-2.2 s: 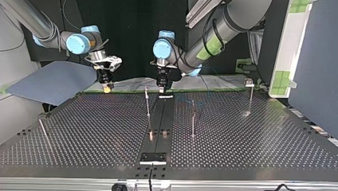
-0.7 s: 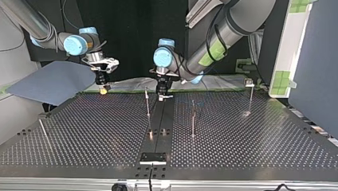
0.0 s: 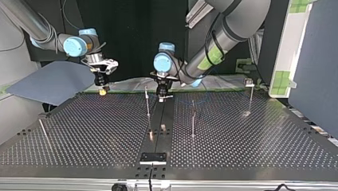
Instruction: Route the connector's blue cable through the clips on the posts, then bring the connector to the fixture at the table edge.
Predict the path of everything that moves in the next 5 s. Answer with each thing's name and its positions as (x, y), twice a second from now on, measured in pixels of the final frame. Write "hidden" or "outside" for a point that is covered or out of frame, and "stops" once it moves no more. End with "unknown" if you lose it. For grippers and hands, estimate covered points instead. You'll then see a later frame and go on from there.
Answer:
yellow connector: (102, 92) (100, 97) (105, 98) (104, 101) stops
robot's left gripper: (161, 101) (161, 106) (162, 107) (163, 108) (162, 107) (162, 105) (161, 105) (160, 97) (160, 95) (157, 90) (151, 86)
robot's right gripper: (105, 91) (103, 96) (107, 97) (106, 102) stops

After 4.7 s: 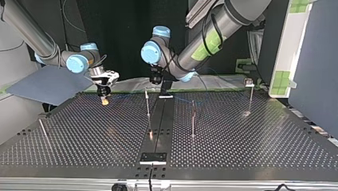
robot's left gripper: (155, 87) (149, 85) (149, 82) (150, 83) (150, 84) (148, 81) (139, 73) (147, 71) (149, 63) (157, 60) (171, 57)

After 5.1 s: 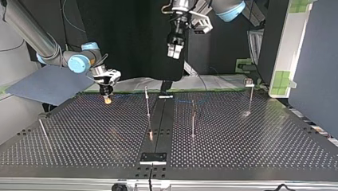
yellow connector: (108, 101) (107, 101) (96, 107) (85, 113) (69, 118) (58, 111) (48, 106) (37, 104) (34, 106) (38, 109) (46, 112)
thin blue cable: (180, 101) (179, 101) (175, 100) (171, 99) (166, 98) (162, 95) (160, 94) (157, 94) (156, 95) (156, 98) (158, 100)
robot's left gripper: (173, 56) (182, 49) (189, 41) (190, 41) (191, 43) (192, 43) (193, 42) (193, 42) (196, 41) stops
robot's right gripper: (110, 99) (109, 99) (100, 103) (87, 113) (73, 119) (61, 111) (50, 104) (43, 102) (32, 104) (44, 108) (49, 111)

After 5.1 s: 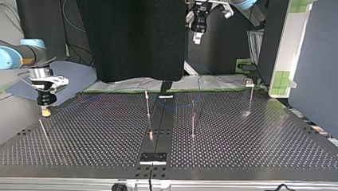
yellow connector: (46, 112) (40, 111) (38, 111) (42, 112) stops
robot's right gripper: (50, 111) (44, 110) (41, 109) (46, 111) stops

